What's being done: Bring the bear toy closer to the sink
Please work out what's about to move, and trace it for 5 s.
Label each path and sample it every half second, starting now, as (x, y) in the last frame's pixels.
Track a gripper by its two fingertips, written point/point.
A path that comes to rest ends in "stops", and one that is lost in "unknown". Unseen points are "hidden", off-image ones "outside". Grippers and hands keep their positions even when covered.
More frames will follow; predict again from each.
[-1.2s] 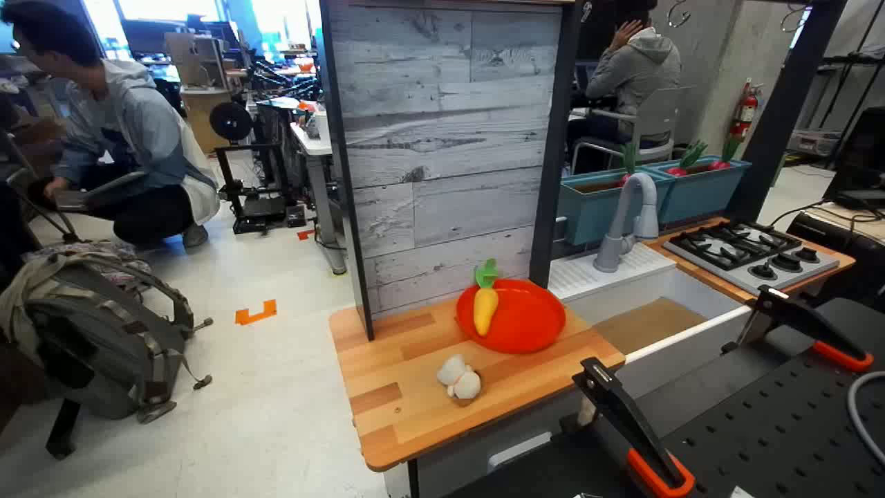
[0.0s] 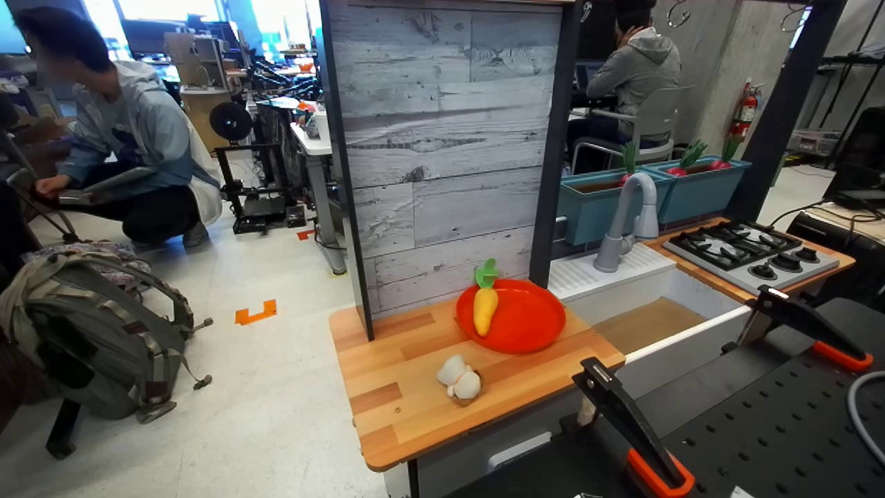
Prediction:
small plush bear toy: (459, 379) (459, 379) (459, 379) (459, 379) (459, 379) (459, 379) (461, 378) (476, 373) (490, 367) (528, 346) (584, 314)
gripper: outside/(644, 9) outside/(644, 9) (626, 55)/(539, 75) (555, 191)/(478, 218) (534, 282)/(470, 306) (510, 334)/(451, 356) (488, 367)/(435, 389) (464, 383)/(444, 393) (483, 381)/(474, 386) (529, 344)/(519, 348) (596, 310)/(586, 312)

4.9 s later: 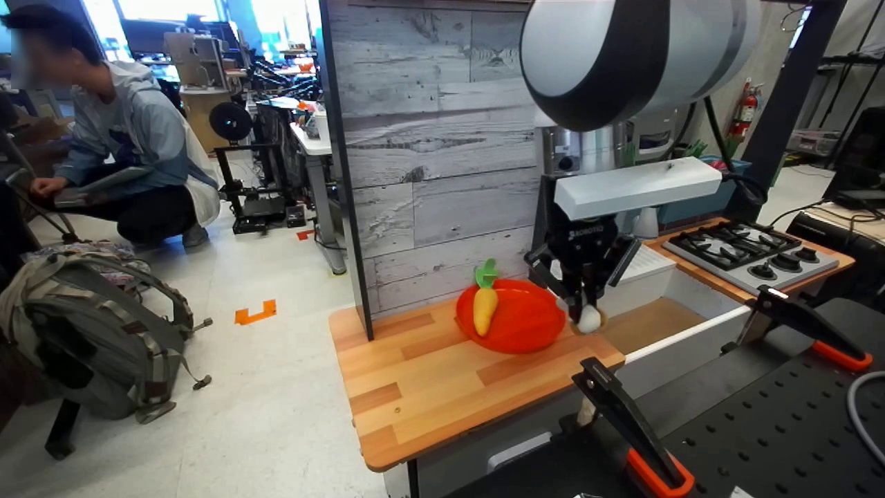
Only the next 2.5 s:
gripper: (589, 314)/(579, 317) (609, 294)/(599, 294) (583, 307)/(574, 307) (580, 319)/(571, 320) (585, 325)/(577, 325) (592, 325)/(569, 325)

